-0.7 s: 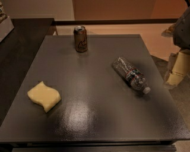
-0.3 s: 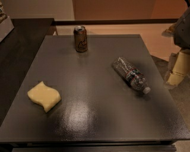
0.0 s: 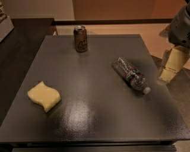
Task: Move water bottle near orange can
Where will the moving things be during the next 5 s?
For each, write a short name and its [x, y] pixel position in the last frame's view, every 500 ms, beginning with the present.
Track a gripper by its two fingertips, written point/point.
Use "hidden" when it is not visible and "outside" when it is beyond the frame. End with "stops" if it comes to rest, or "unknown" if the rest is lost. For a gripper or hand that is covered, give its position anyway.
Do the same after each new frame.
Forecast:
clear plastic water bottle: [131, 75] [131, 75] [131, 75] [131, 75] [131, 75] [131, 73] [126, 67] [118, 60] [109, 55] [106, 53] [105, 53]
robot gripper: [161, 83]/[160, 74] [139, 81]/[141, 71] [129, 82]/[135, 70] [125, 84]/[135, 70] [121, 87]/[134, 70] [126, 82]/[134, 72] [123, 75]/[129, 67] [115, 68]/[121, 60] [107, 62]/[112, 54] [105, 60]/[109, 52] [104, 59]/[107, 52]

